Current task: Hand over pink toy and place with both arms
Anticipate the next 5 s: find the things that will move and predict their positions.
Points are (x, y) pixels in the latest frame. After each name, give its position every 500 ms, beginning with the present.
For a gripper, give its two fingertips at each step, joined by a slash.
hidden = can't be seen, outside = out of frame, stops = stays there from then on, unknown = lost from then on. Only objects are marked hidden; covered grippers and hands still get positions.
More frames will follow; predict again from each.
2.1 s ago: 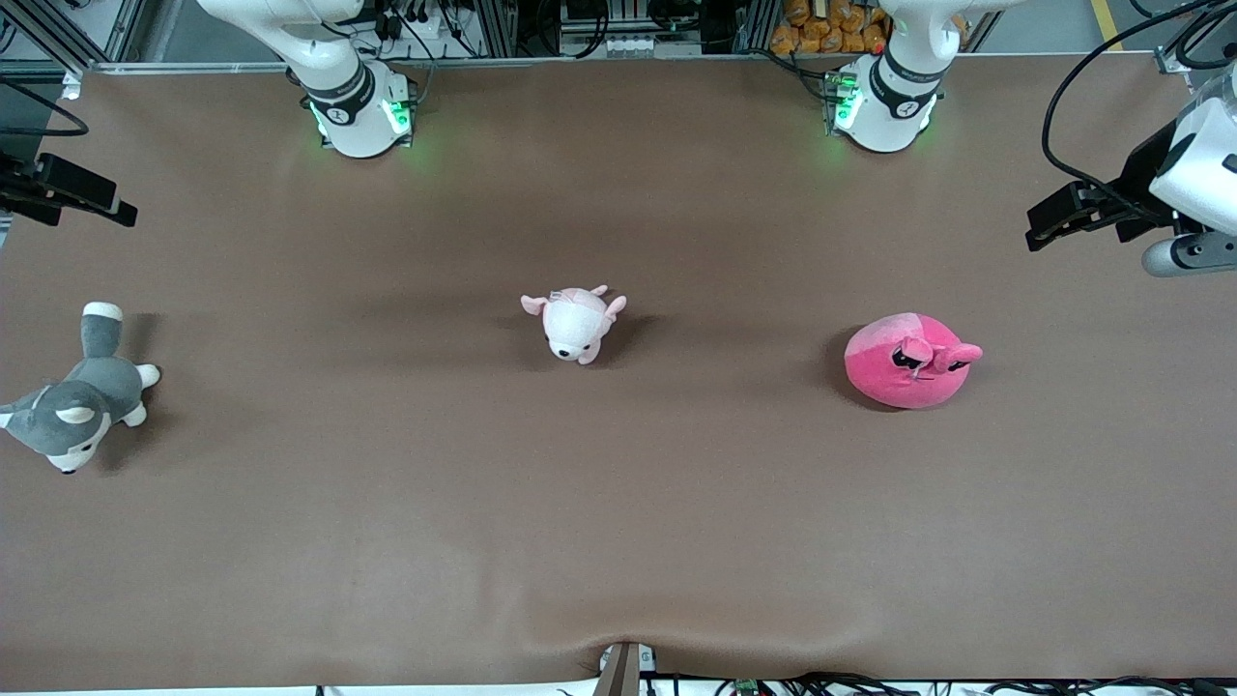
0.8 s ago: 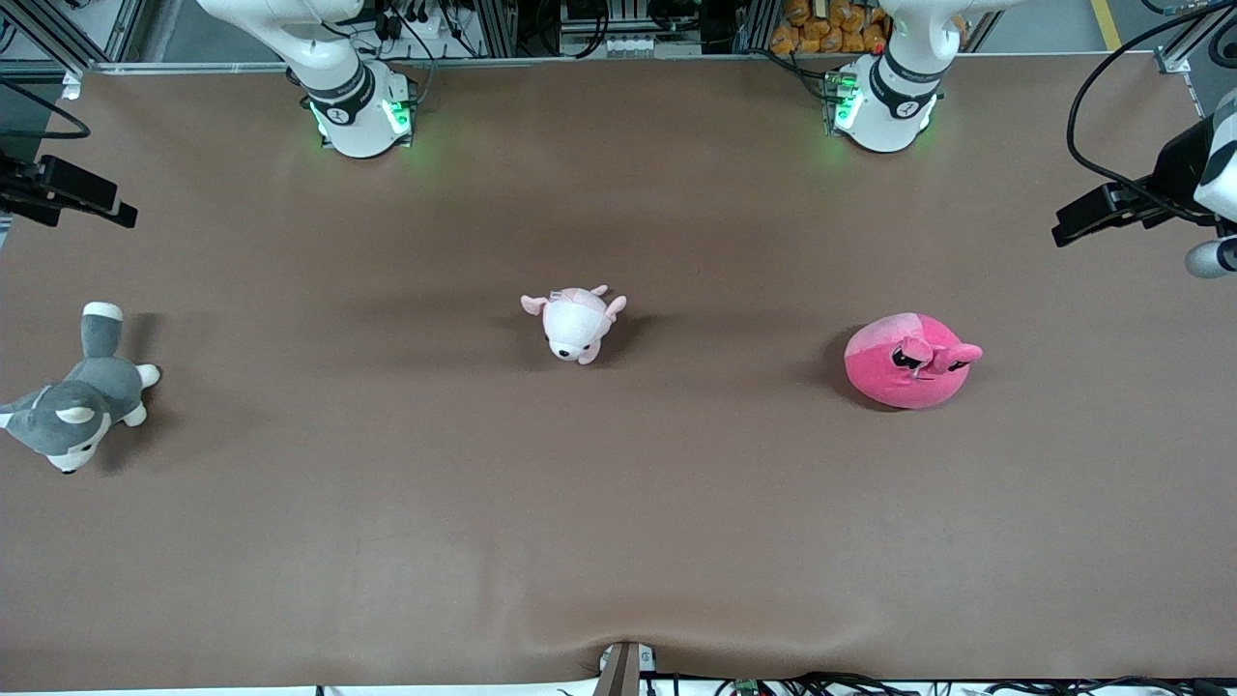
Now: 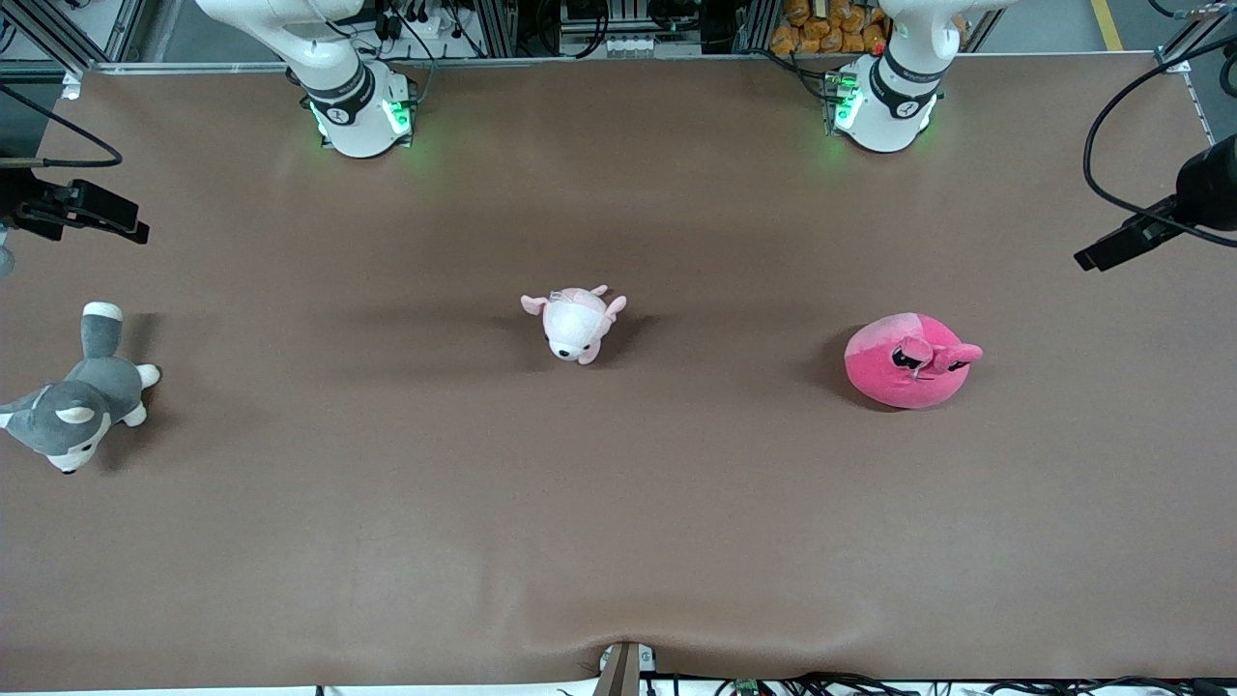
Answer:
pink plush toy: (910, 362) (910, 362) (910, 362) (910, 362) (910, 362) (910, 362) (909, 359) (907, 360) (868, 353) (807, 338) (702, 307)
robot's left gripper: (1087, 264)/(1152, 222) (1077, 304)/(1128, 256) (1046, 319)/(1080, 261) (1006, 340)/(1018, 277) (982, 361)/(978, 299) (975, 369)/(967, 310) (964, 367)/(957, 321) (955, 351)/(954, 343) (938, 345)/(938, 337) (854, 315)/(854, 307) (720, 271)/(719, 263)
robot's right gripper: (63, 232)/(143, 235) (60, 234)/(140, 237) (63, 235)/(142, 239) (82, 248)/(157, 253) (110, 256)/(183, 260) (131, 269)/(201, 270) (174, 289)/(243, 288) (298, 302)/(357, 292) (383, 292)/(426, 282) (427, 275)/(465, 283) (524, 267)/(561, 297)

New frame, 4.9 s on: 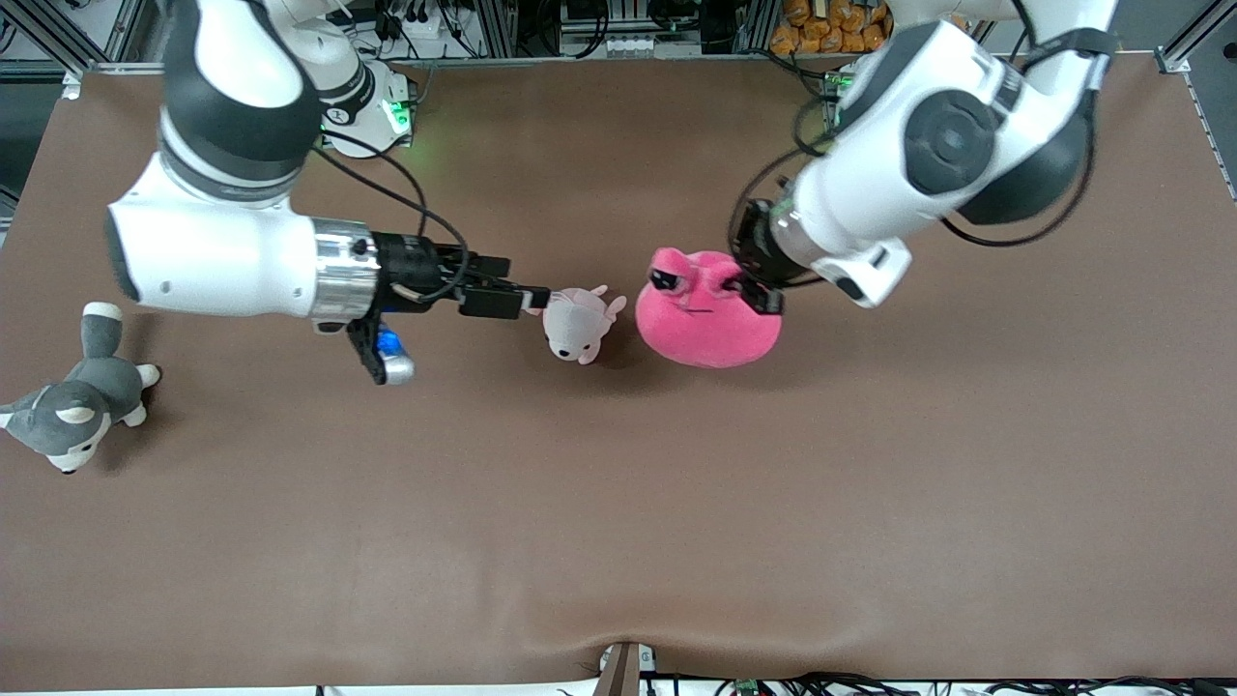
pink plush toy: (707, 309) (664, 287) (645, 277) (641, 276) (637, 276) (619, 278) (511, 292) (361, 302) (298, 322) (309, 350) (304, 353)
robot's left gripper: (732, 277)/(731, 269) (679, 248)/(677, 240) (660, 239)/(659, 231) (658, 240)/(657, 232) (657, 240)/(656, 232) (665, 251)/(662, 233) (742, 297)/(732, 227) (852, 319)/(871, 250) (910, 323)/(963, 275) (948, 325)/(1016, 289) (991, 315)/(1070, 293)
robot's right gripper: (514, 268)/(552, 297) (593, 251)/(631, 291) (592, 242)/(629, 283) (582, 218)/(623, 258) (594, 229)/(614, 248) (591, 237)/(596, 243) (473, 258)/(477, 264) (308, 274)/(311, 278) (259, 299)/(262, 302) (269, 327)/(271, 330) (247, 333)/(256, 343)

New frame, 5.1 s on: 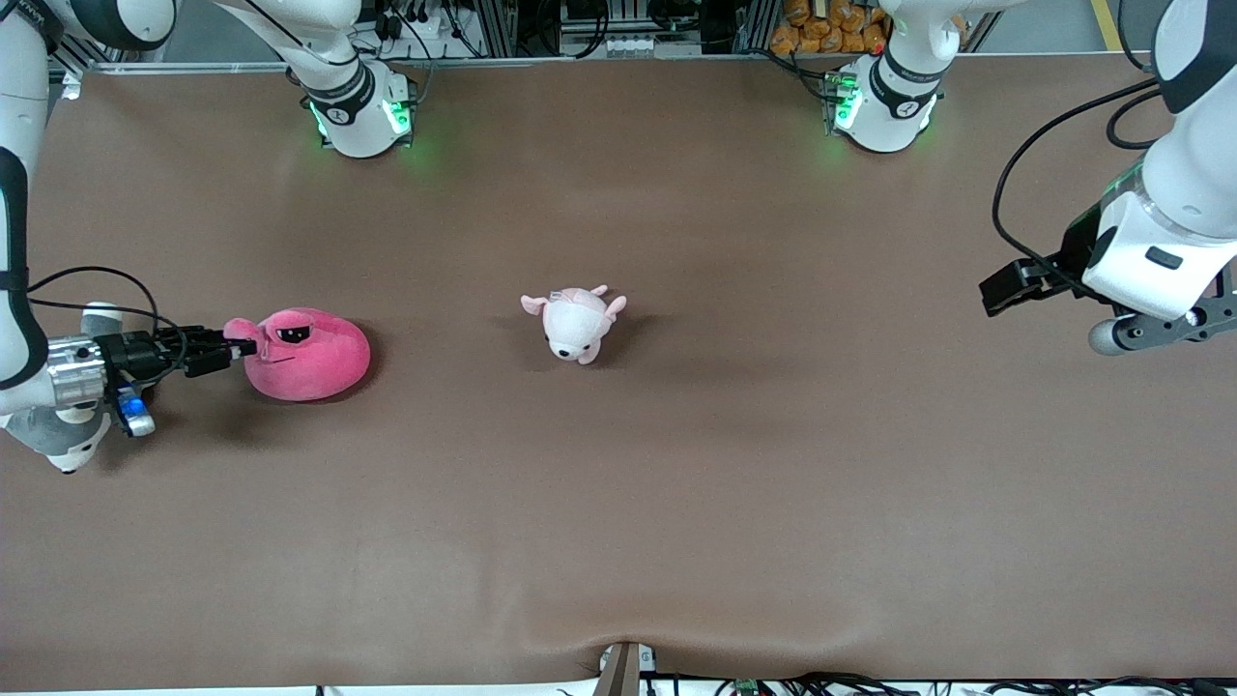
robot's left gripper: (996, 312)/(1077, 293) (1027, 276)/(1110, 266) (1030, 232)/(1110, 222) (1039, 236)/(1118, 225) (1032, 236)/(1113, 226) (1036, 232)/(1118, 222) (1047, 226)/(1130, 215) (1073, 219)/(1156, 205) (1077, 222)/(1165, 211) (1081, 225)/(1171, 219) (1085, 225)/(1176, 219)
robot's right gripper: (238, 335)/(252, 346) (182, 361)/(224, 364) (141, 348)/(206, 335) (105, 274)/(176, 268) (75, 234)/(151, 233) (78, 228)/(152, 231) (67, 226)/(142, 230) stops

